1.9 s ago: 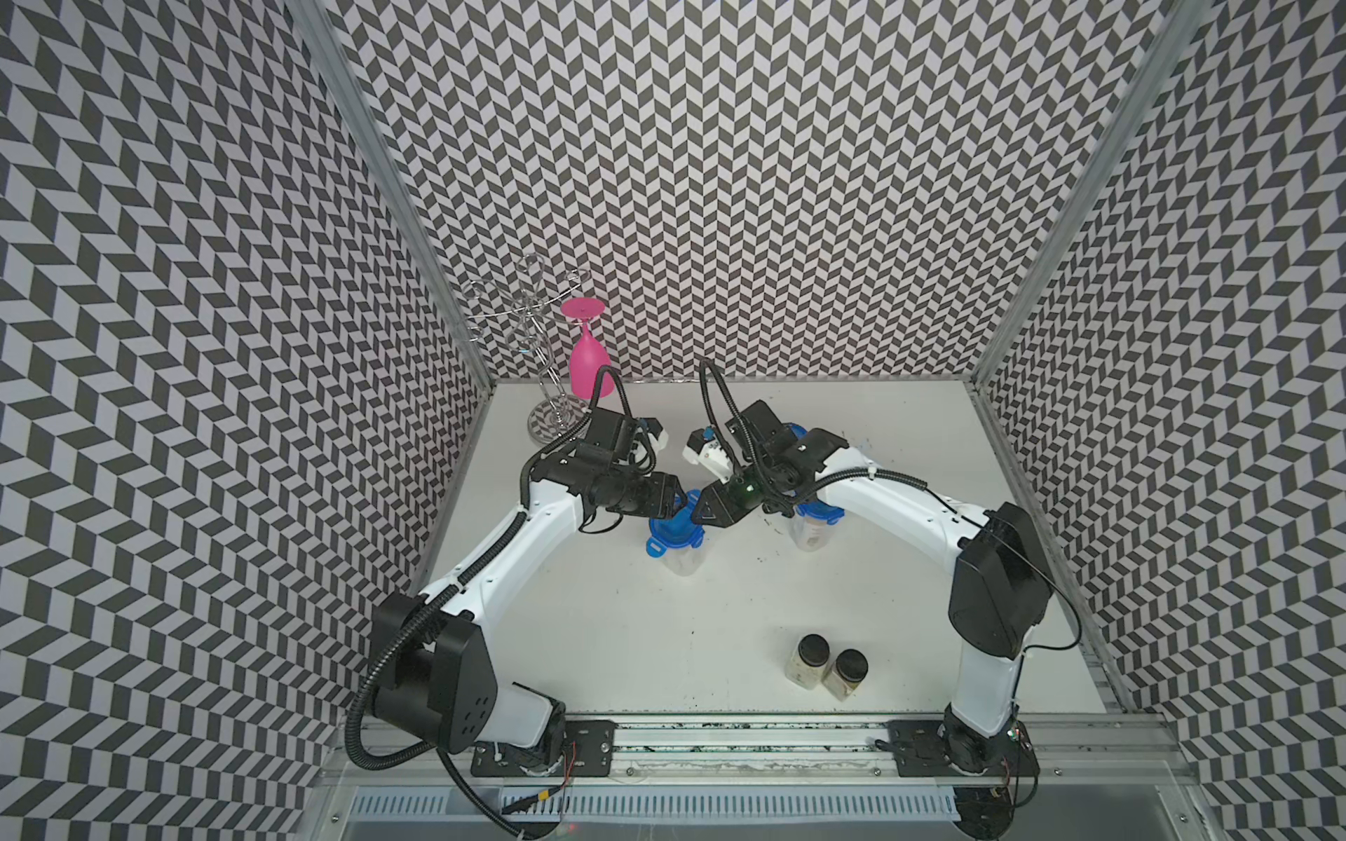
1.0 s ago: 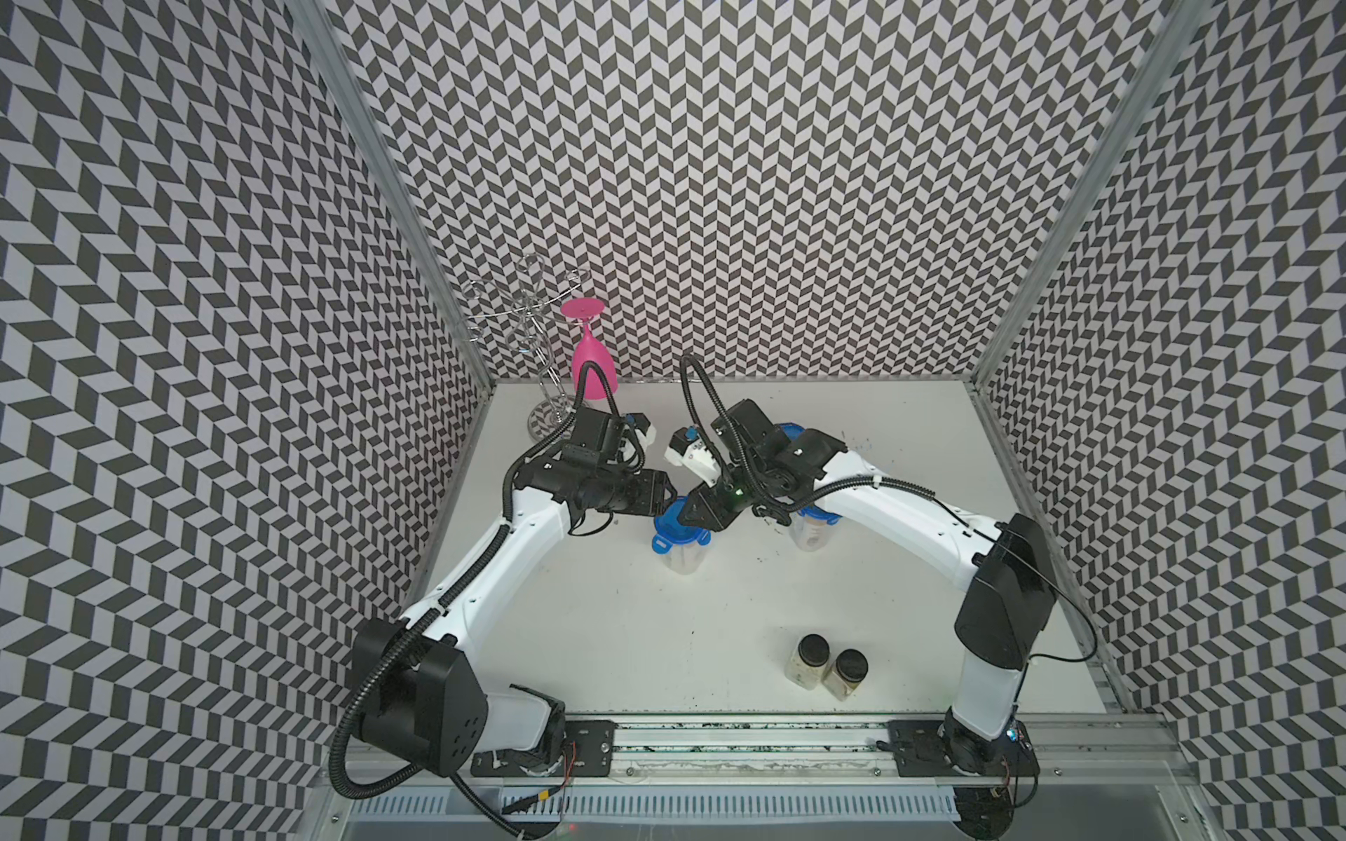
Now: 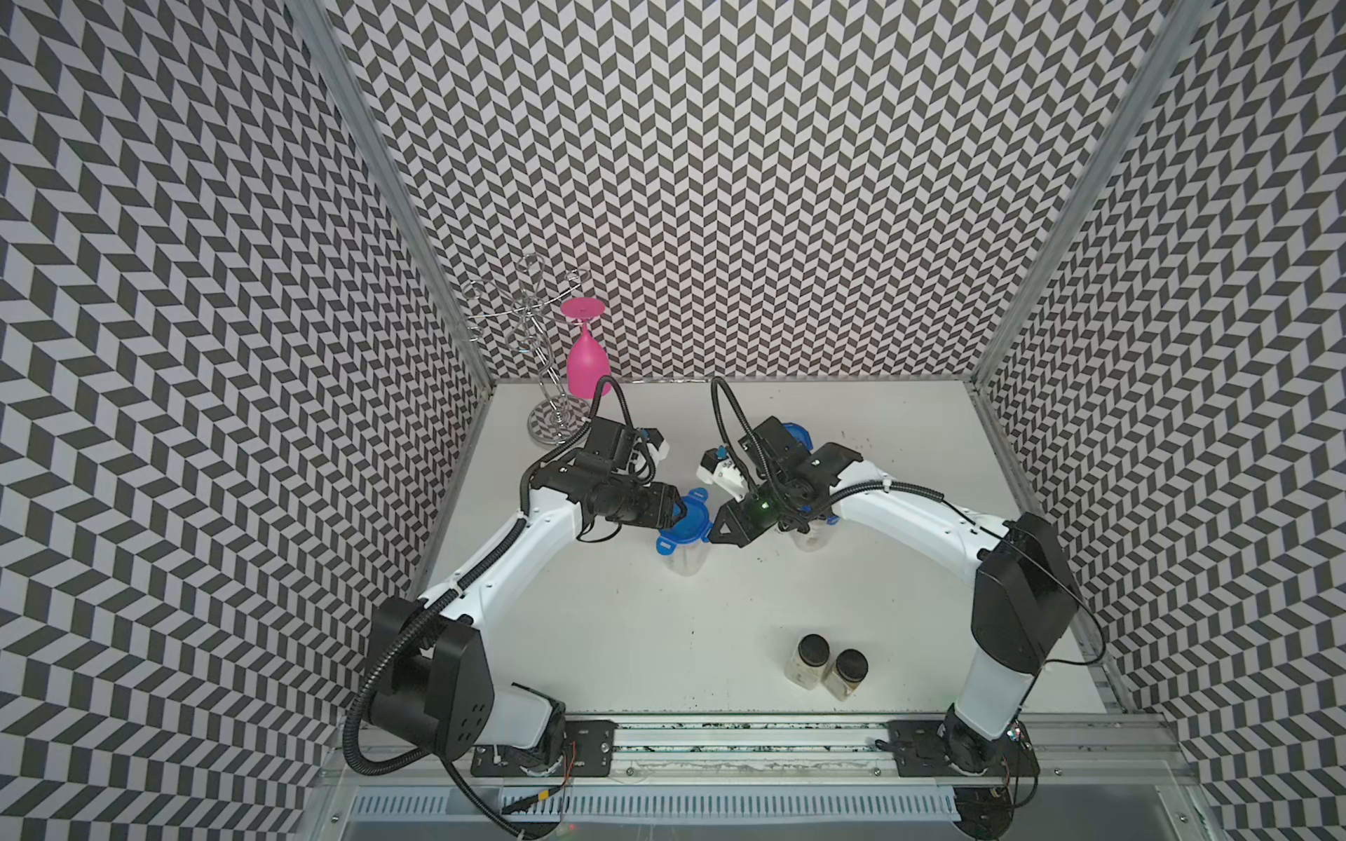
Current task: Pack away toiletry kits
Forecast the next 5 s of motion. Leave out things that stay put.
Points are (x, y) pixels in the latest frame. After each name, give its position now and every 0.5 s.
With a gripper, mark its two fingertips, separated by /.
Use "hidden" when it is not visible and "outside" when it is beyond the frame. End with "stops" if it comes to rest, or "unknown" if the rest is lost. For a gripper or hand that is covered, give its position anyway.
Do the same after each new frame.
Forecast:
robot's left gripper: (661, 510)/(687, 513) (663, 510)/(691, 516) (664, 509)/(693, 515) (670, 511)/(696, 514) (675, 516)/(700, 515) (647, 504)/(693, 503) (656, 548)/(703, 561) (639, 556)/(687, 567) (617, 547)/(666, 553) (600, 544)/(643, 539) (660, 534)/(690, 527)
robot's right gripper: (710, 539)/(713, 537) (713, 542)/(717, 540) (713, 541)/(717, 538) (713, 539)/(716, 538) (715, 537)/(719, 535) (721, 515)/(728, 512) (707, 480)/(715, 477) (704, 489)/(711, 486) (716, 514)/(722, 512) (732, 505)/(738, 502) (721, 511)/(727, 508)

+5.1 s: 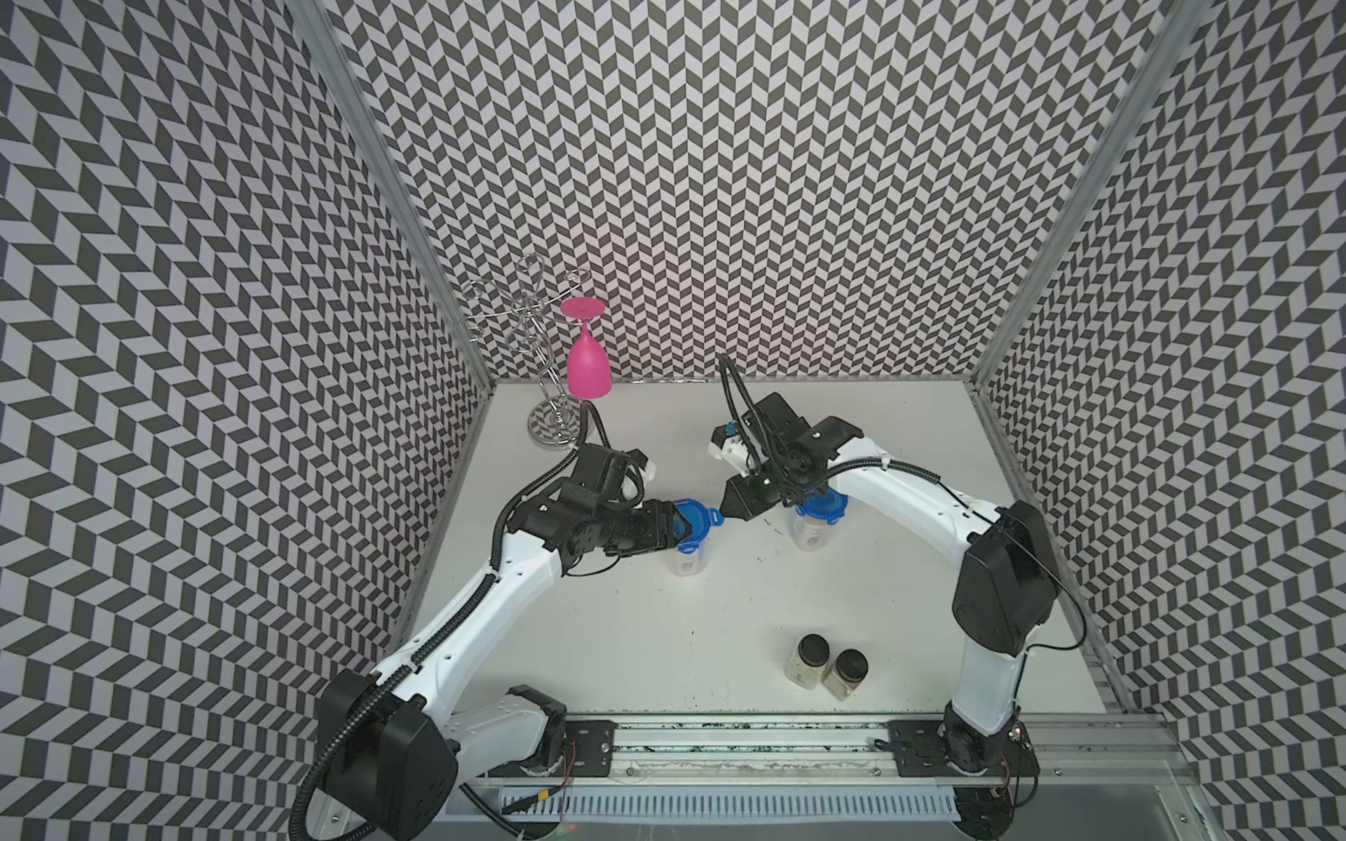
robot's left gripper: (662, 536)/(691, 530) (658, 530)/(687, 525) (645, 517)/(673, 512) (646, 519)/(674, 514) (645, 519)/(673, 516) (644, 513)/(673, 512) (649, 514)/(678, 512) (655, 514)/(684, 512) (657, 520)/(686, 518) stops
robot's right gripper: (721, 513)/(727, 510) (719, 515)/(724, 512) (719, 514)/(725, 511) (717, 520)/(722, 517) (725, 519)/(733, 515) (729, 530)/(737, 526) (720, 533)/(727, 530) (716, 539)/(722, 536) stops

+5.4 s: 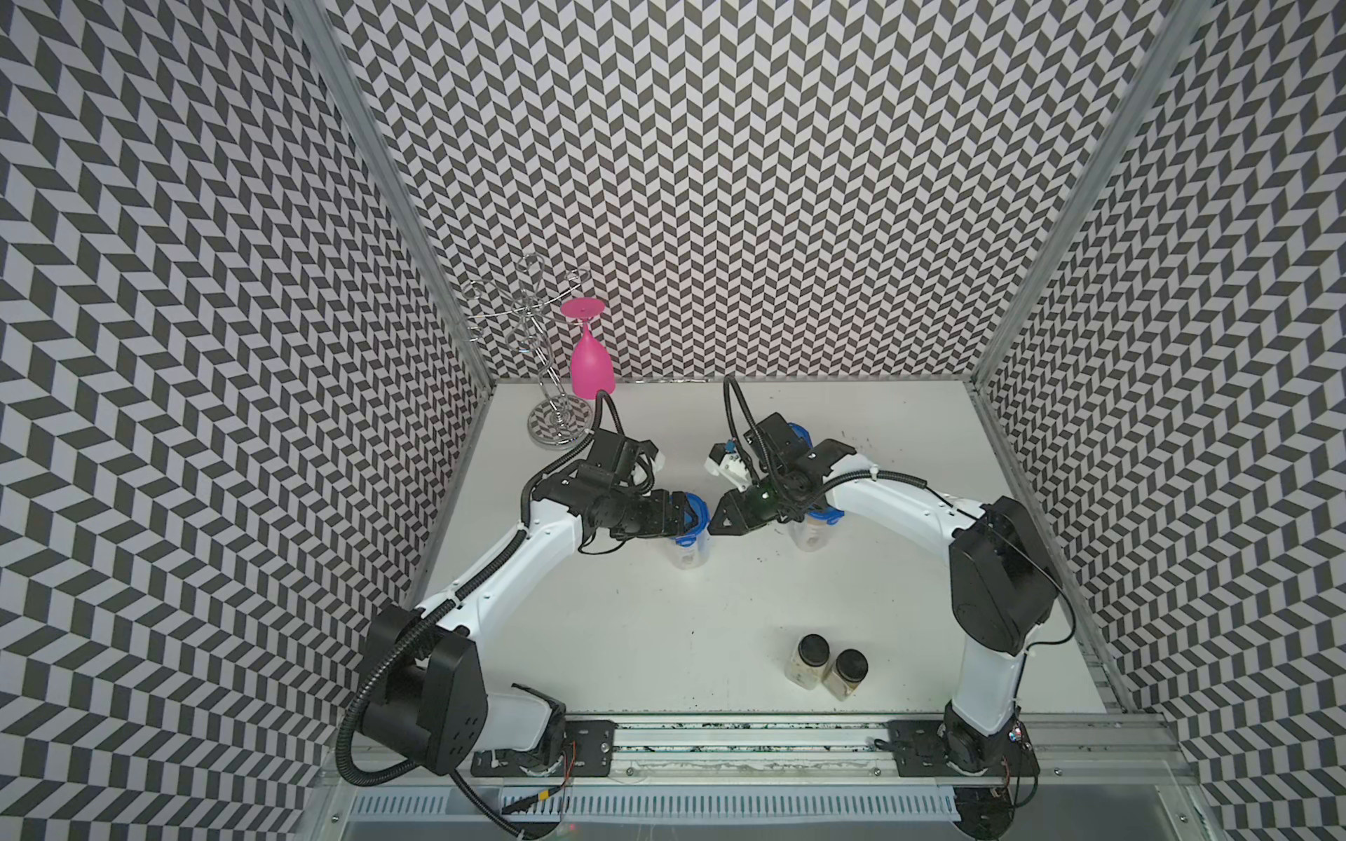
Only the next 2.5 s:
robot's left gripper: (658, 525)/(698, 521) (633, 510)/(680, 507) (553, 506)/(603, 492) (514, 514)/(565, 495) (524, 494)/(575, 481) (536, 490)/(588, 485)
robot's right gripper: (711, 529)/(718, 527) (726, 501)/(745, 492) (880, 432)/(935, 435) (892, 465)/(944, 472) (886, 485)/(937, 486) (883, 477)/(935, 477)

